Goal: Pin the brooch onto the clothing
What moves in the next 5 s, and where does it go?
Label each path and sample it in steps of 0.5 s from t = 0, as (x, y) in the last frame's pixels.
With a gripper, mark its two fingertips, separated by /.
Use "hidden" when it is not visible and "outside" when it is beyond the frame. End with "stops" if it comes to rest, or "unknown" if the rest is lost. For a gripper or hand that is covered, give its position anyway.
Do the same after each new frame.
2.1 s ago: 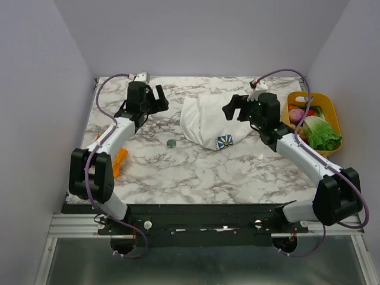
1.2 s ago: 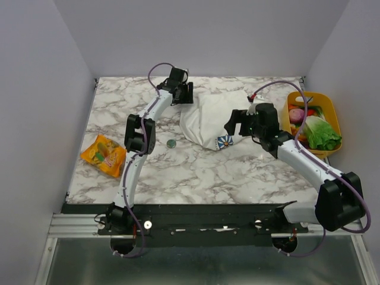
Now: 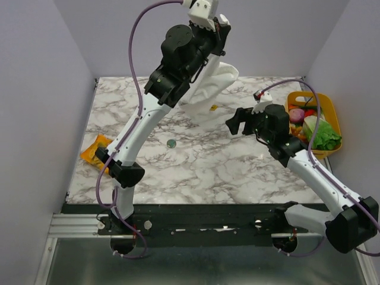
white T-shirt with daisy print: (208, 86) (206, 94) (206, 105) (206, 120) (201, 130) (201, 133) (201, 133) (209, 119) (218, 101) (215, 100) (206, 111)
robot's left gripper: (227, 25)/(227, 25) (224, 29)/(224, 29) (222, 48)/(222, 48) (194, 114)/(194, 114) (176, 150)/(176, 150) (175, 163)/(175, 163) (175, 162)/(175, 162) (183, 120)/(183, 120) (194, 74)/(194, 74) (180, 29)/(180, 29) (200, 45)/(200, 45)
robot's right gripper: (227, 121)/(244, 118) (223, 115)/(240, 110) (217, 110)/(233, 106) (223, 103)/(242, 99) (213, 128)/(227, 126) (206, 135)/(217, 134) (211, 140)/(211, 140) (232, 87)/(232, 87) (273, 67)/(273, 67) (271, 67)/(271, 67) (237, 70)/(259, 63)

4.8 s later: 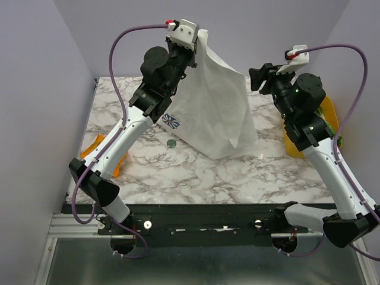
white T-shirt with daisy print: (210, 106) (199, 118) (197, 122) (205, 109) (237, 88) (256, 78) (254, 84) (247, 93) (234, 113) (232, 119) (232, 117)
robot's left gripper: (196, 35)/(196, 35) (203, 55)/(203, 55) (204, 62)/(204, 62) (186, 55)/(208, 66) (217, 77)/(232, 87) (267, 119)/(273, 127) (274, 125)/(278, 130) (221, 113)/(227, 117) (209, 126)/(218, 128) (214, 140)/(225, 143) (220, 157)/(233, 163)
robot's right gripper: (249, 69)/(266, 67) (216, 73)/(234, 62) (204, 64)/(209, 60) (219, 41)/(219, 41) outside outside (273, 10)/(273, 10) (285, 27)/(285, 27) (250, 70)/(250, 70) (233, 68)/(233, 68) (237, 59)/(237, 59)

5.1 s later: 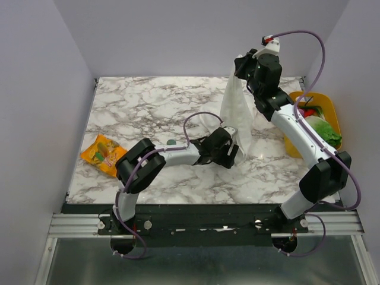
white T-shirt with daisy print: (232, 116) (231, 116) (230, 112) (233, 96) (230, 94) (221, 105) (213, 66) (203, 44) (200, 62) (198, 79) (190, 80)
round green brooch: (172, 144) (172, 144) hidden (172, 144) hidden hidden hidden (168, 122) (168, 122) (167, 123) (164, 128)
robot's left gripper: (220, 157)/(233, 164) (234, 160)/(245, 169) (235, 153)/(235, 153) (183, 89)/(183, 89) (162, 38)/(162, 38) (159, 31)/(159, 31) (147, 6)/(147, 6) outside outside (128, 29)/(128, 29) (112, 48)/(112, 48)
robot's right gripper: (237, 59)/(237, 59) (238, 61)/(238, 61) (240, 64)/(240, 64) (264, 49)/(264, 49) (306, 44)/(306, 44) (284, 34)/(284, 34) outside outside (276, 1)/(276, 1) (267, 27)/(267, 27) (262, 47)/(262, 47)

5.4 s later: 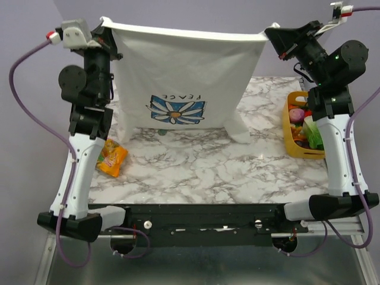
white T-shirt with daisy print: (184, 80) (200, 67) (209, 46) (211, 82) (213, 104) (214, 118) (215, 129) (214, 137) (213, 141) stops
round green brooch: (162, 131) (162, 137) (161, 138) (161, 138) hidden hidden (159, 139) (159, 139) hidden (159, 139) (159, 139)
robot's left gripper: (105, 21)/(105, 21) outside outside (161, 70)/(161, 70) (172, 117)/(172, 117) (171, 154)/(171, 154) (166, 170)/(166, 170) (162, 182)/(167, 182) (158, 161)/(177, 158) (147, 137)/(161, 134) (151, 135)/(162, 133)
robot's right gripper: (269, 28)/(269, 28) outside outside (267, 58)/(267, 58) (261, 123)/(261, 123) (262, 152)/(262, 152) (263, 170)/(263, 170) (263, 178)/(264, 179) (252, 159)/(267, 169) (240, 151)/(255, 159) (237, 152)/(252, 159)

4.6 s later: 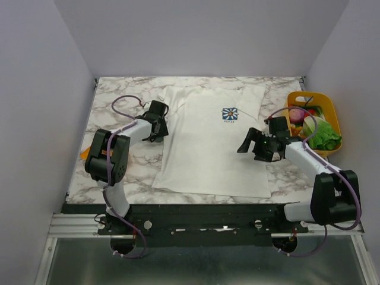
round green brooch: (159, 139) (159, 139) (154, 144) (150, 147) hidden hidden hidden hidden hidden hidden hidden
robot's left gripper: (149, 137)/(162, 134) (152, 135)/(161, 134) (149, 145)/(158, 143) (145, 124)/(159, 122) (173, 87)/(183, 87) (180, 88)/(188, 89) (174, 87)/(178, 87) (171, 90)/(177, 90) (183, 79)/(193, 80) (177, 97)/(186, 99) (178, 102)/(181, 103)

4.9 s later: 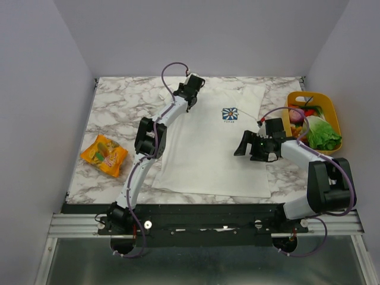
robot's left gripper: (177, 101)/(183, 102) (174, 100)/(174, 100) (156, 97)/(156, 97) (140, 109)/(140, 109) (134, 110)/(146, 102) (149, 92)/(153, 91) (155, 95)/(155, 95) (145, 94)/(145, 94) (153, 94)/(153, 94) (159, 94)/(159, 94) (152, 99)/(152, 99)
robot's right gripper: (235, 154)/(250, 158) (235, 153)/(250, 158) (235, 153)/(250, 158) (235, 153)/(249, 158) (235, 150)/(250, 155) (240, 107)/(257, 112) (237, 102)/(253, 108) (239, 96)/(255, 101) (240, 98)/(256, 104) stops

